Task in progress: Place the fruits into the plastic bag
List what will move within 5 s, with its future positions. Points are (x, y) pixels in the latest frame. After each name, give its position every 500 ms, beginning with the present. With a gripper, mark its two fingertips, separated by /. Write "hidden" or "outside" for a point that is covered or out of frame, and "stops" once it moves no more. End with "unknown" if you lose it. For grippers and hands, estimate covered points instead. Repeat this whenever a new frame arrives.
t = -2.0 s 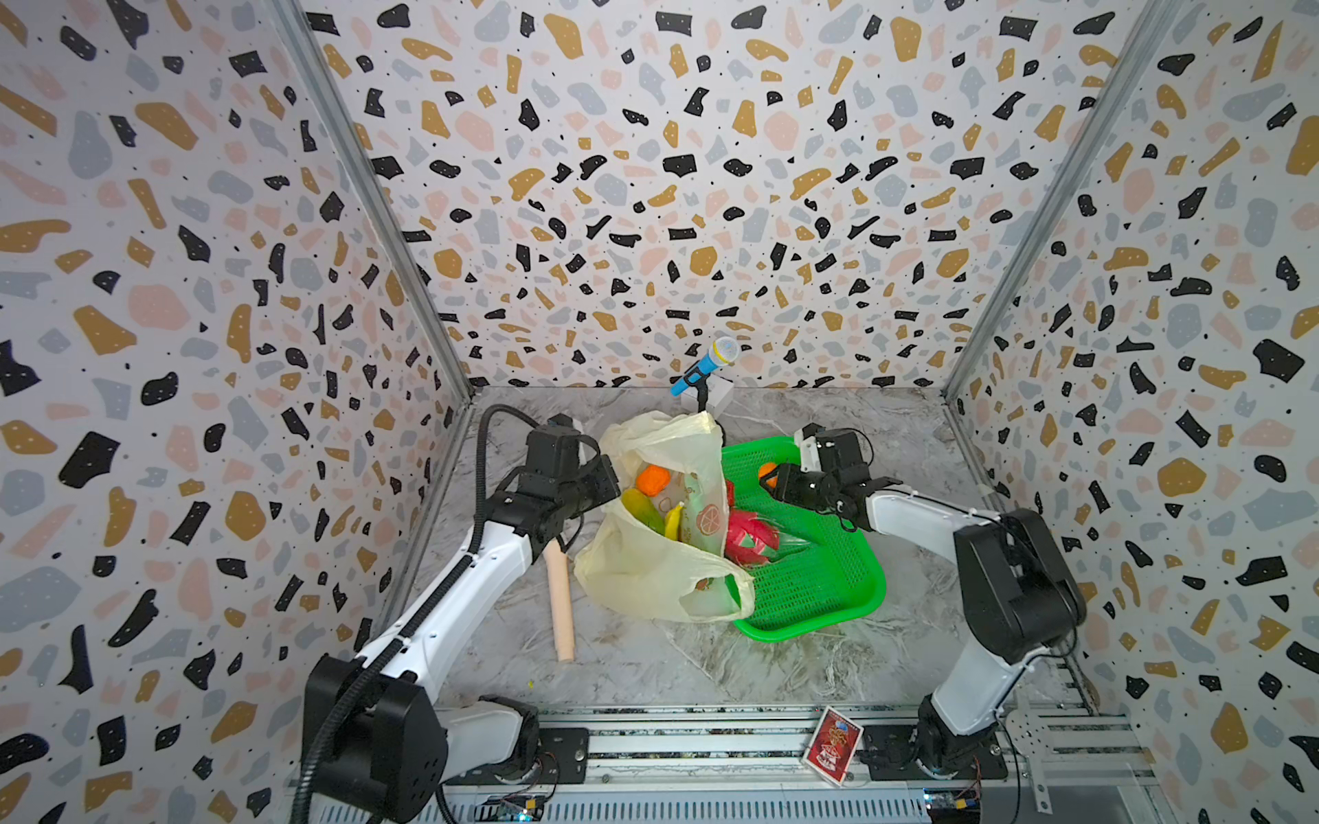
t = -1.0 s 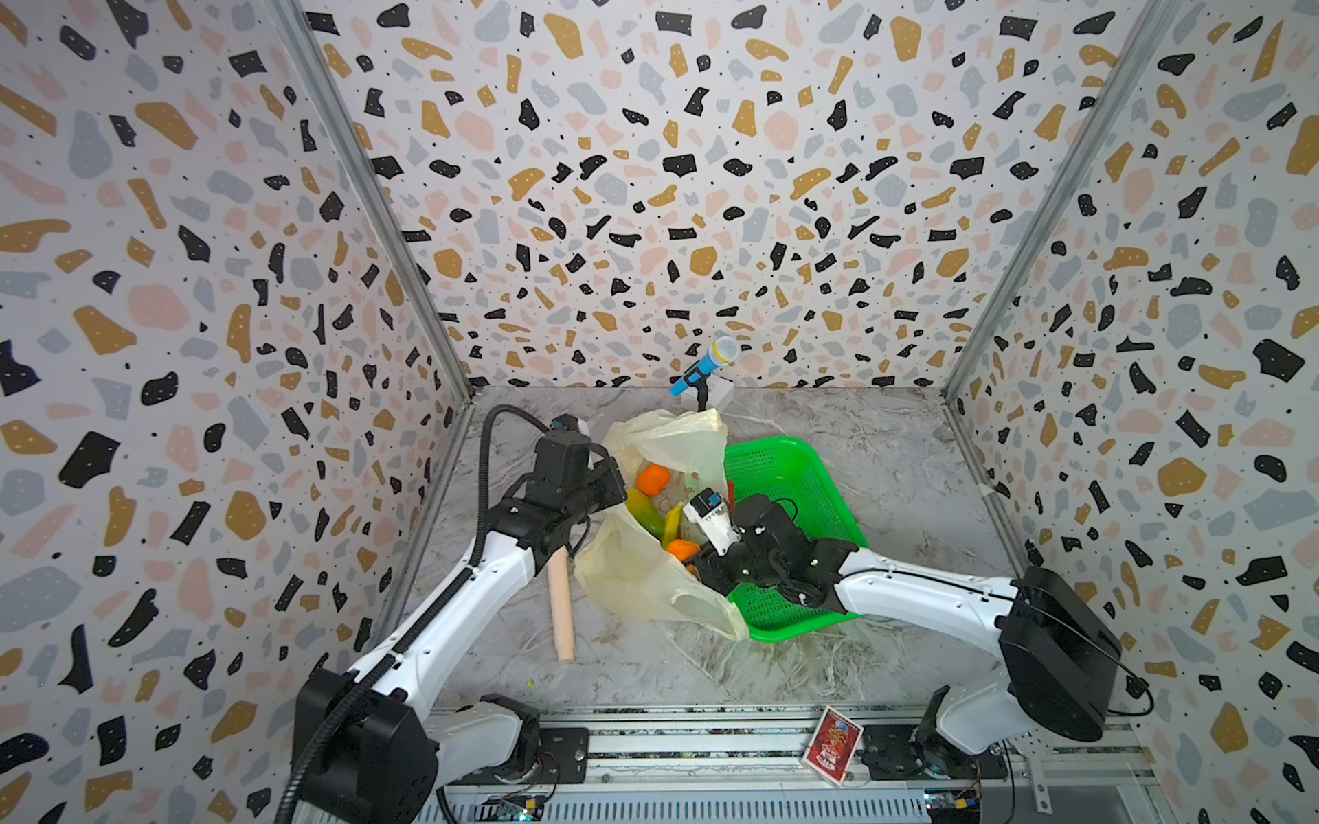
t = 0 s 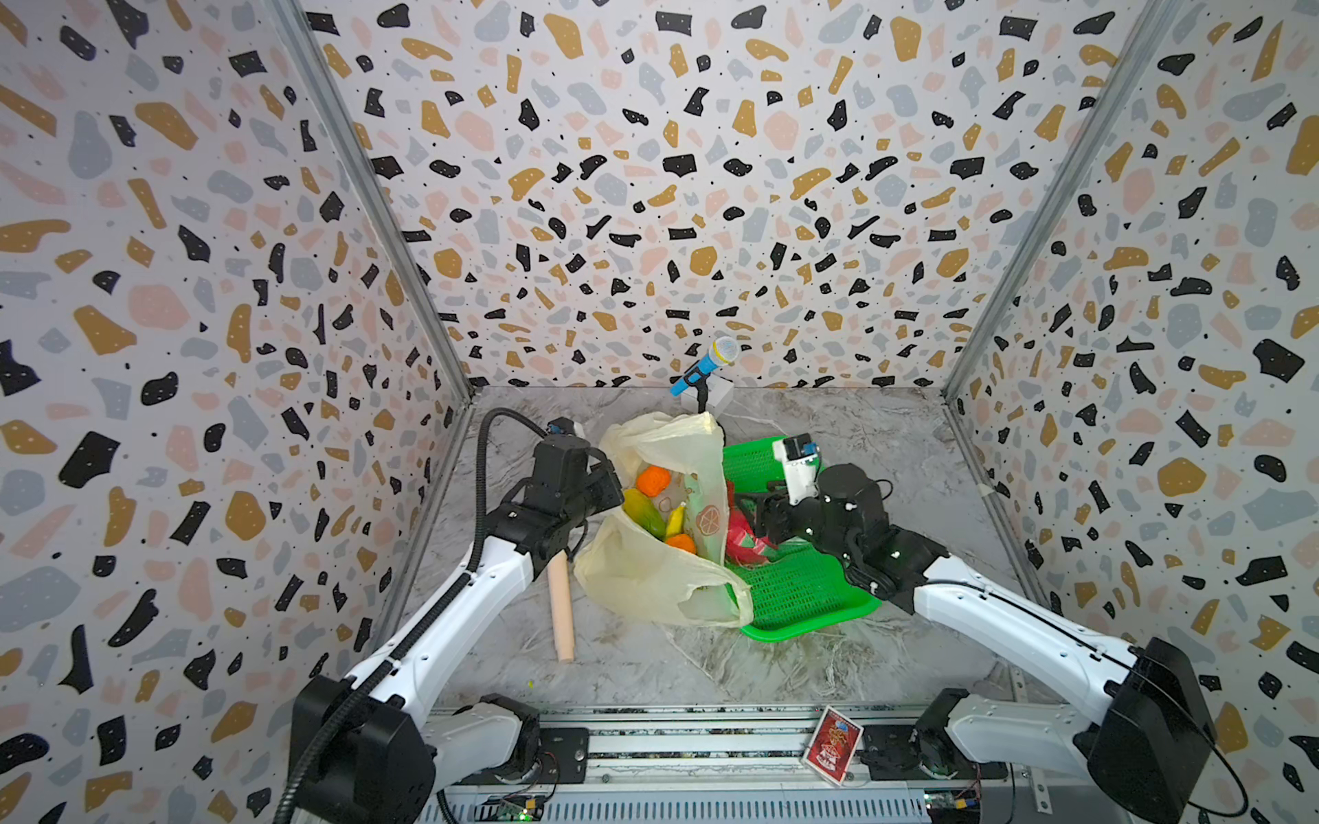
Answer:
small red fruit: (725, 494) (725, 494) hidden (738, 492) (757, 494) (696, 531) (668, 546) hidden hidden hidden hidden
right gripper: (744, 496)/(750, 529) (748, 478)/(750, 503) (728, 468)/(728, 493) (738, 480)/(734, 504) (758, 482)/(753, 508) (704, 521)/(697, 546) (672, 539)/(665, 560) (655, 552)/(651, 571) (711, 519)/(728, 552) (756, 519)/(767, 548) (741, 524)/(752, 553)

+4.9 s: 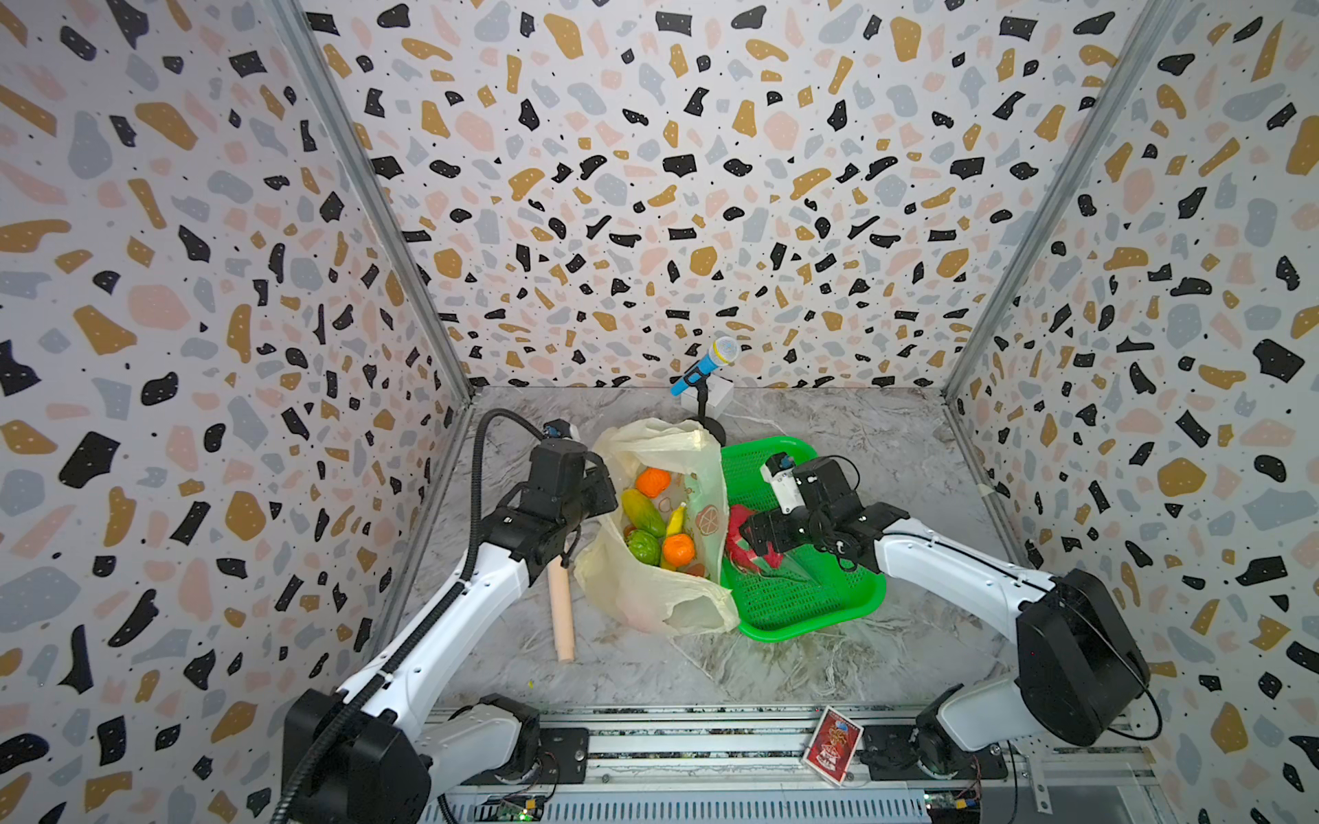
pink dragon fruit: (754, 542) (754, 544) (758, 546) (752, 517) (684, 523) (659, 501) (649, 509) (652, 509) (658, 514) stops
right gripper: (744, 523)/(754, 552) (730, 529)/(742, 558) (732, 529)/(742, 558) (732, 511)/(748, 540) (672, 525)/(697, 548) (639, 484)/(657, 509) (633, 474)/(649, 499) (664, 511)/(686, 537) (712, 536)/(737, 564) (735, 546)/(761, 574) (717, 537)/(742, 561)

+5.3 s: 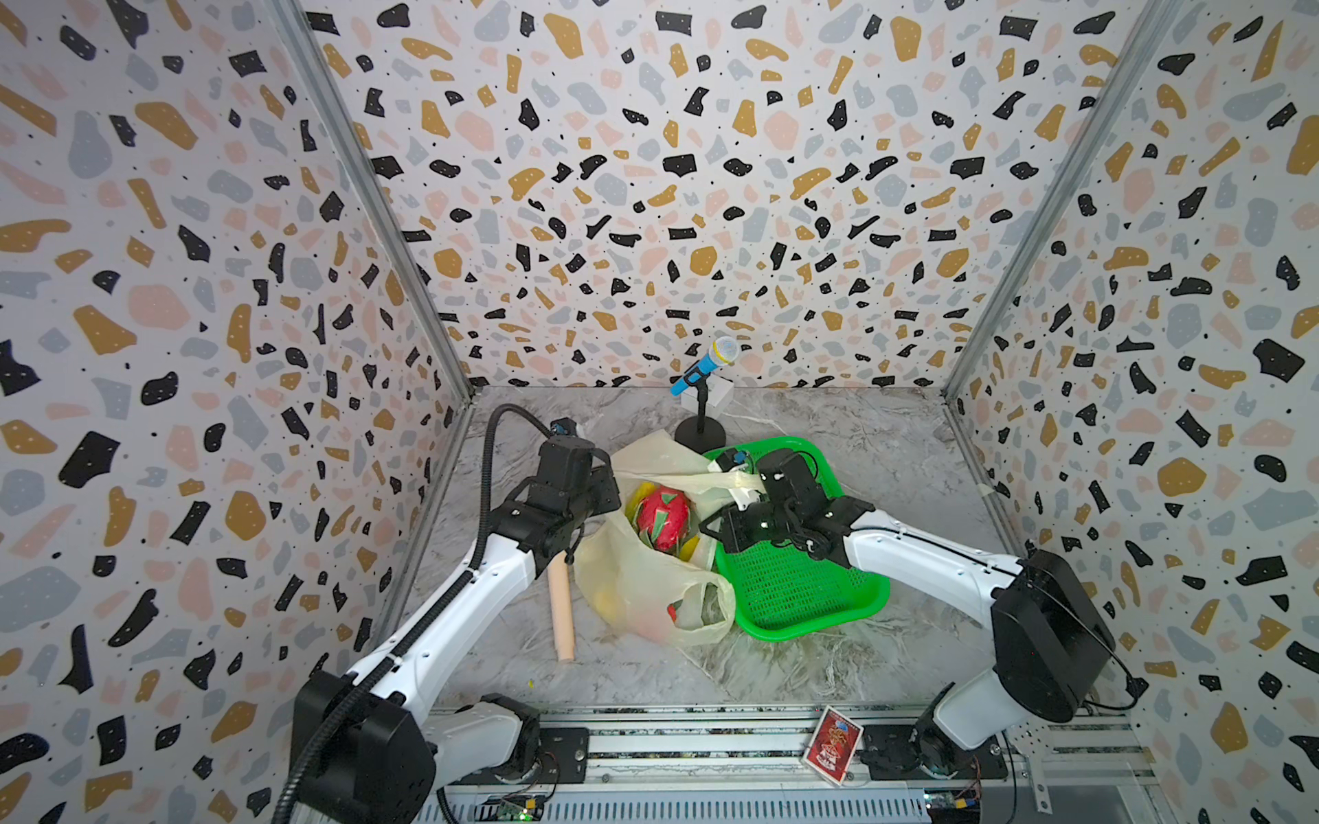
orange: hidden (646, 545) (663, 539) (690, 538) hidden hidden hidden hidden (709, 562) (709, 562) hidden
small red fruit: (670, 614) hidden hidden hidden hidden hidden (709, 566) hidden hidden hidden hidden
pale yellow plastic bag: (657, 542) (655, 520) (676, 507) (692, 515) (683, 520) (681, 517) (680, 513) (680, 510) (680, 511) (680, 511) (675, 500)
left gripper: (618, 496)/(614, 503) (625, 487)/(621, 493) (637, 474)/(633, 480) (633, 476)/(629, 482) (621, 482)/(617, 488) stops
right gripper: (701, 525)/(723, 548) (678, 461)/(699, 481) (685, 440)/(703, 458) (689, 461)/(705, 478) (684, 496)/(699, 515) (693, 514)/(716, 533) (714, 505)/(743, 529) (743, 481)/(771, 513) (747, 510)/(778, 545) (740, 561)/(774, 597) (727, 517)/(752, 545)

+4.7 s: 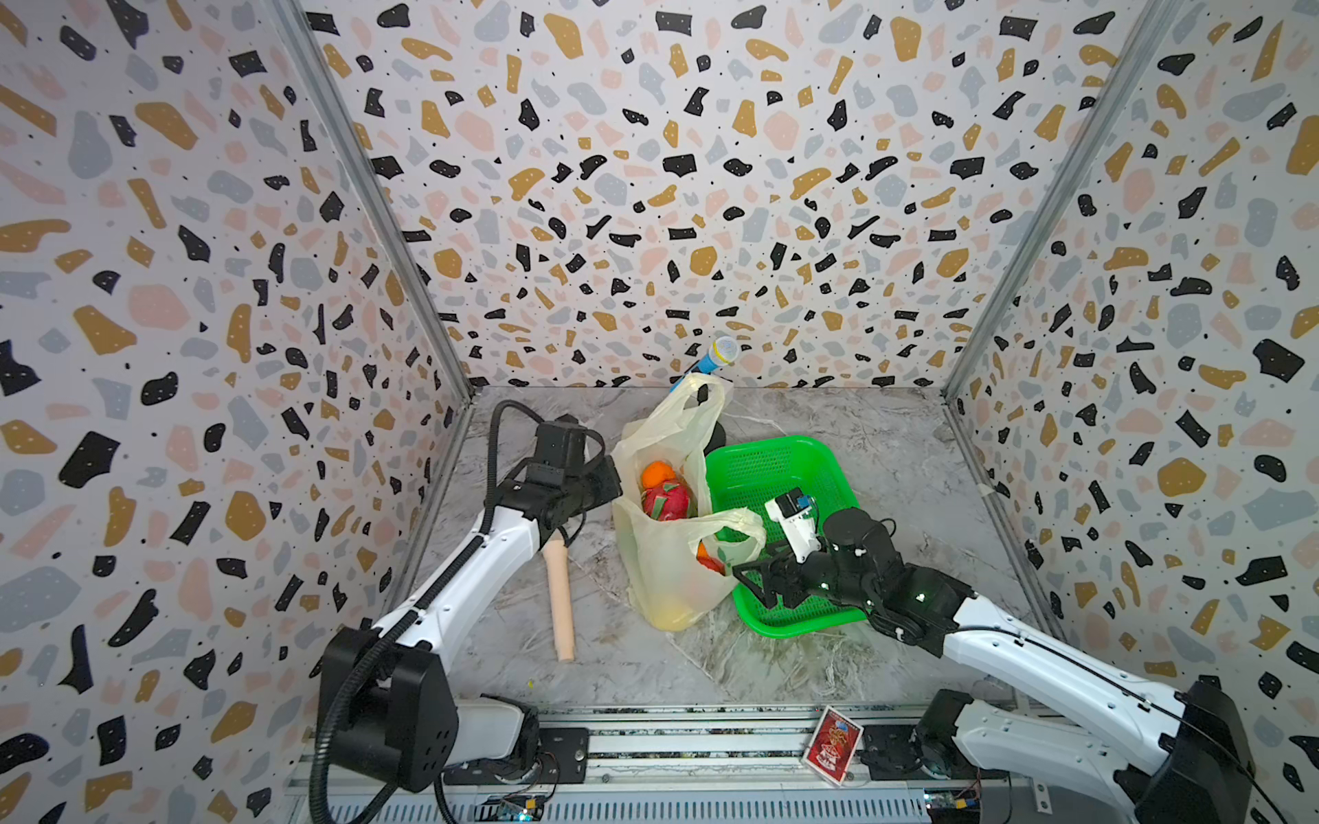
pale yellow plastic bag: (680, 511) (672, 494) (668, 489) (663, 489) stops
left gripper: (620, 482)/(616, 488) (622, 482)/(618, 488) (626, 474)/(622, 480) (610, 427)/(622, 455) (564, 426)/(574, 451) (542, 457)/(546, 472) (548, 474)/(550, 486) (519, 499)/(558, 501) (510, 496)/(551, 500) stops
right gripper: (734, 571)/(765, 604) (722, 482)/(743, 505) (725, 454)/(744, 476) (732, 464)/(753, 487) (759, 468)/(785, 502) (845, 470)/(847, 507) (859, 505)/(853, 538) stops

